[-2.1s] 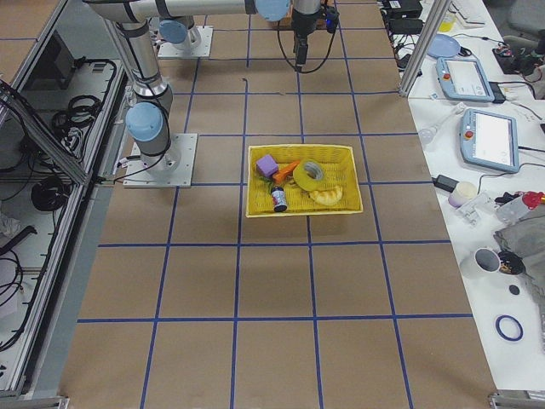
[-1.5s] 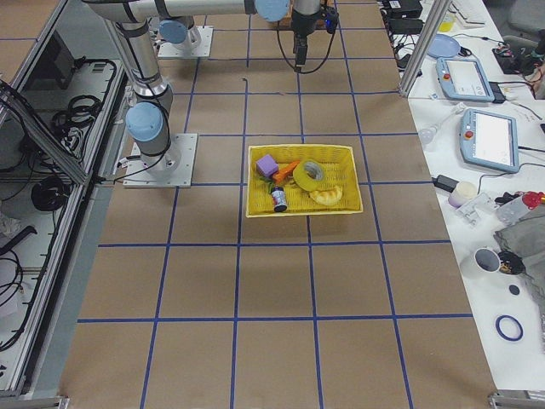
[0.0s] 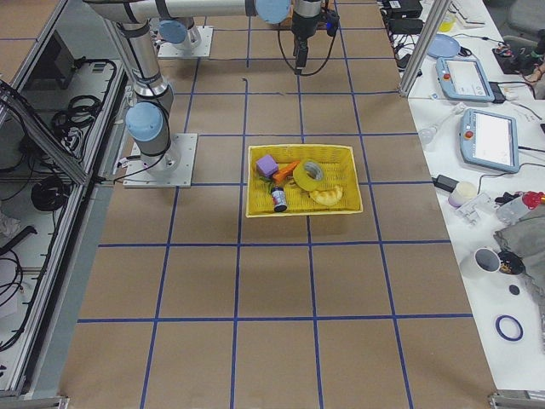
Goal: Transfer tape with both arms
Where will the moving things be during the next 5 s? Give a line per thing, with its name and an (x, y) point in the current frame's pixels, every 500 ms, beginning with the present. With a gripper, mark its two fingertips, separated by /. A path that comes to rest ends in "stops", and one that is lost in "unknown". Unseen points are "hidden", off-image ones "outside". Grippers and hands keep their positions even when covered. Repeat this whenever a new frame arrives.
yellow tape roll: (309, 175) (309, 175) (309, 175) (309, 175) (309, 175) (309, 175) (309, 175) (311, 177) (310, 166) (305, 136) (300, 106)
robot's right gripper: (296, 57)/(297, 74) (297, 57)/(297, 73) (300, 64)/(300, 81) (305, 94)/(310, 113) (306, 133)/(320, 150) (308, 153)/(323, 168) (301, 156)/(316, 172) (300, 168)/(306, 175) (304, 164)/(308, 168) (312, 127)/(314, 131) (304, 90)/(305, 94)

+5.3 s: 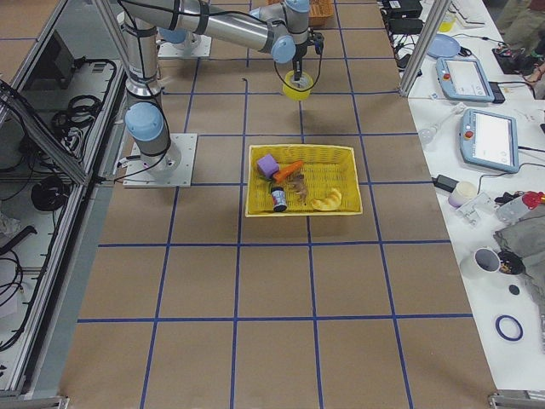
yellow tape roll: (297, 86) (285, 78) (281, 77) (279, 77) (276, 76) (276, 76) (276, 76) (276, 76) (277, 75) (278, 74) (285, 58)
robot's left gripper: outside/(291, 4) outside/(292, 4) outside/(292, 4) outside/(292, 5) (289, 2)/(289, 11) (281, 23)/(281, 32) (273, 44)/(272, 54) (274, 54)/(273, 64) (280, 62)/(279, 71) (282, 64)/(281, 69) (286, 55)/(285, 58)
robot's right gripper: (296, 76)/(297, 80) (285, 70)/(285, 73) (278, 66)/(277, 70) (288, 56)/(287, 70) (303, 74)/(302, 90) (297, 75)/(298, 93) (295, 74)/(295, 91) (295, 74)/(295, 91) (298, 72)/(298, 89) (297, 71)/(297, 88) (292, 72)/(293, 89)

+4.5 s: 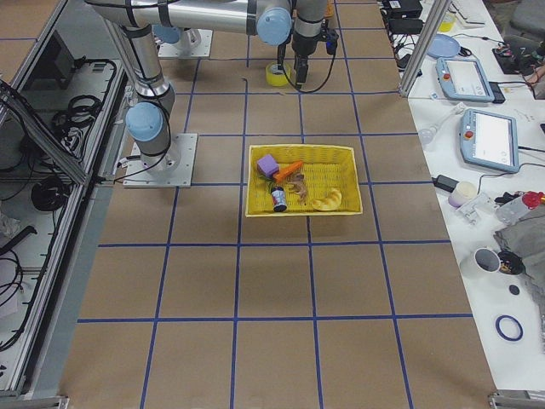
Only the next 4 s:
yellow tape roll: (278, 74) (285, 58) (290, 48) hidden hidden hidden hidden hidden hidden
robot's left gripper: (282, 64)/(281, 69) (285, 56)/(285, 58) (292, 24)/(292, 26) outside/(290, 0) outside outside outside/(299, 0) outside outside/(302, 1)
robot's right gripper: (297, 71)/(298, 88) (292, 72)/(293, 89) (300, 69)/(301, 87) (301, 60)/(303, 78) (299, 61)/(300, 80) stops

